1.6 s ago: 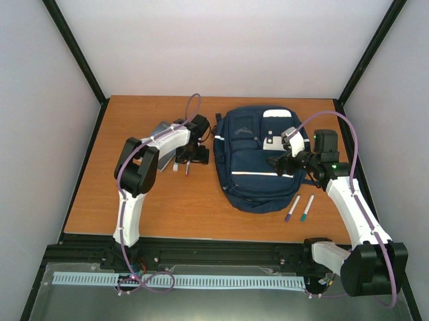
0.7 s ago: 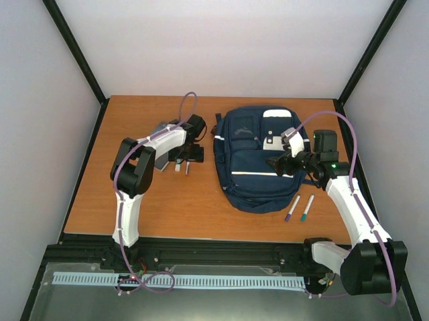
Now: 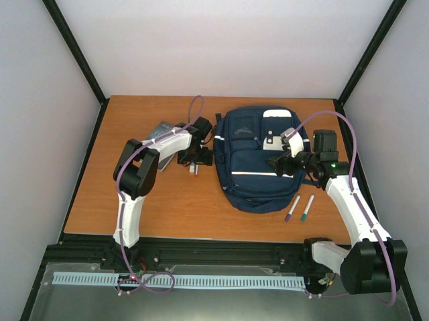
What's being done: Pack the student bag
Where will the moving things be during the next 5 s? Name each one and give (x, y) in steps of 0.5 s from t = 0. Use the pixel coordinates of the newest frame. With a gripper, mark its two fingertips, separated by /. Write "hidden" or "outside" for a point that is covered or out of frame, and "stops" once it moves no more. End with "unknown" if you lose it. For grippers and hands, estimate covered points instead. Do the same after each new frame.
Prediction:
blue paperback book: (162, 145) (162, 145) (162, 145) (161, 146) (161, 146) (161, 146) (161, 146) (164, 150) (168, 152) stops
robot's left gripper: (186, 163)/(208, 164) (162, 133)/(185, 132) (140, 126)/(161, 122) (143, 145)/(164, 139) (148, 166)/(168, 159) (146, 143)/(168, 135) (143, 133)/(162, 123) (150, 142)/(168, 132) (151, 166)/(169, 153) (154, 168)/(171, 155) (151, 166)/(167, 153)
robot's right gripper: (266, 161)/(283, 148) (265, 162)/(282, 149) (265, 163)/(282, 150) (261, 164)/(276, 153) (229, 168)/(240, 157) (229, 172)/(241, 158) (241, 182)/(253, 164) (223, 160)/(236, 146) (193, 151)/(203, 144) (184, 149)/(194, 144) (184, 148)/(190, 145)

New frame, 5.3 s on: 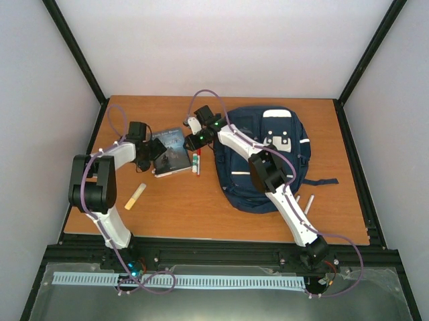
blue paperback book: (170, 152) (176, 148) (182, 152) (180, 160) (176, 166) (176, 166) (176, 166) (175, 167) (171, 161) (172, 157) (174, 156)
white and green glue stick: (194, 163) (201, 161) (212, 158) stops
red-capped marker: (198, 162) (205, 159) (214, 156) hidden hidden hidden hidden hidden hidden hidden hidden
robot's left gripper: (150, 164)/(164, 150) (160, 151)/(169, 140) (175, 167)/(183, 155) (163, 170)/(173, 154) (159, 187)/(170, 170) (166, 180)/(176, 164) (165, 174)/(174, 158) (165, 180)/(172, 166) (165, 171)/(169, 161) (167, 157)/(170, 149) (164, 160)/(174, 146)
robot's right gripper: (184, 148)/(189, 145) (185, 146)/(191, 143) (185, 144)/(190, 142) (182, 153)/(186, 151) (183, 157)/(185, 156) (184, 157)/(186, 157) (182, 158)/(184, 157) (182, 159)/(184, 159) (182, 159)/(184, 158) (176, 171)/(178, 170) (177, 172)/(180, 171)

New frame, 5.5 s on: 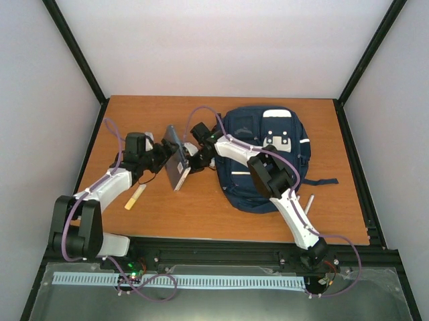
blue paperback book: (176, 157) (167, 159) (161, 161) (161, 161) (176, 148) (217, 122) (248, 126) (265, 130) (274, 132) (277, 132) (284, 133)
robot's left gripper: (167, 160)/(179, 146) (161, 164)/(173, 150) (154, 170)/(163, 162) (157, 166)/(160, 164) (161, 148)/(164, 146) (211, 134)/(214, 133) (237, 136)/(239, 136) (256, 141)/(257, 141) (259, 142)/(260, 141) (263, 142)/(263, 141) (269, 140)/(270, 140)
robot's right gripper: (181, 176)/(184, 175) (174, 182)/(177, 181) (173, 183)/(177, 182) (177, 171)/(180, 169) (216, 124)/(227, 117) (276, 138)/(293, 135) (285, 151)/(291, 148) (287, 147)/(288, 147) (288, 147)/(288, 146) stops

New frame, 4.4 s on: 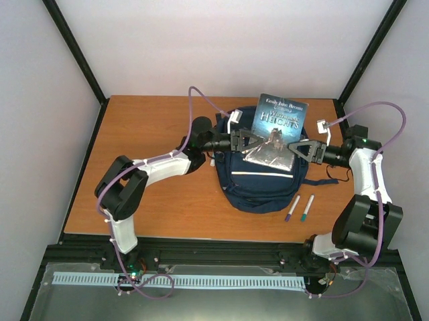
blue paperback book: (276, 132) (283, 133) (301, 133) (320, 126) (332, 117) (336, 131) (338, 137) stops
robot's left gripper: (262, 141)/(263, 141) (268, 141)/(269, 141) (255, 146)/(265, 146) (245, 166)/(256, 176) (255, 174)/(263, 187) (261, 171)/(270, 185) (266, 187)/(271, 200) (267, 188)/(271, 199) (266, 190)/(268, 198) (266, 194)/(268, 199) (268, 197)/(268, 198)
robot's right gripper: (290, 146)/(290, 145) (290, 147)/(290, 147) (307, 146)/(307, 147) (319, 147)/(319, 148) (331, 131)/(332, 133) (331, 149)/(335, 150) stops

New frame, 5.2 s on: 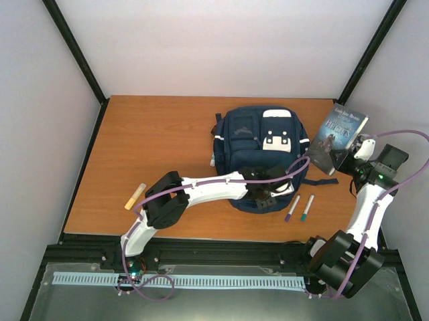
blue paperback book: (337, 139) (337, 140) (339, 131) (328, 140) (316, 152) (304, 165) (284, 161) (278, 155) (276, 149) (276, 150) (273, 156)
navy backpack: (261, 159) (262, 157) (263, 153) (263, 141) (263, 137) (263, 136) (263, 136) (262, 136) (262, 136) (262, 137) (261, 140)
robot's left gripper: (266, 192)/(270, 200) (271, 192)/(272, 194) (277, 169)/(277, 170) (271, 133)/(272, 133) (272, 127)/(273, 128) (273, 127)/(274, 128) (275, 129)/(276, 130) (275, 130)/(276, 130) (274, 132)/(275, 132) (270, 136)/(271, 136) (266, 139)/(267, 140)
robot's right gripper: (332, 151)/(336, 153) (333, 152)/(336, 154) (338, 144)/(342, 145) (331, 149)/(335, 150) (318, 160)/(320, 162) (310, 174)/(312, 177) (288, 168)/(290, 170) (286, 160)/(287, 163) (283, 153)/(284, 155) (284, 147)/(289, 155) (290, 155)/(299, 157)

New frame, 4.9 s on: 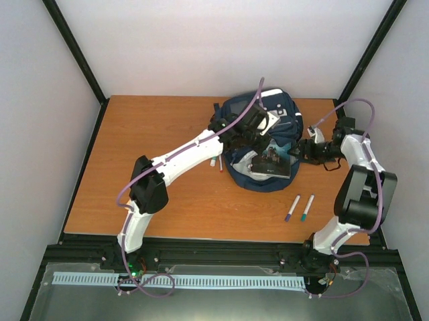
blue paperback book: (273, 156) (272, 156) (271, 156) (268, 148) (265, 142) (262, 142) (260, 139) hidden hidden hidden hidden
robot's right gripper: (288, 153)/(297, 157) (289, 175)/(299, 167) (285, 183)/(293, 171) (286, 169)/(292, 162) (282, 161)/(289, 154) (275, 171)/(275, 169) (271, 163)/(271, 162) (270, 155)/(271, 155) (260, 164)/(260, 163) (255, 157)/(255, 157) (259, 175)/(261, 169)

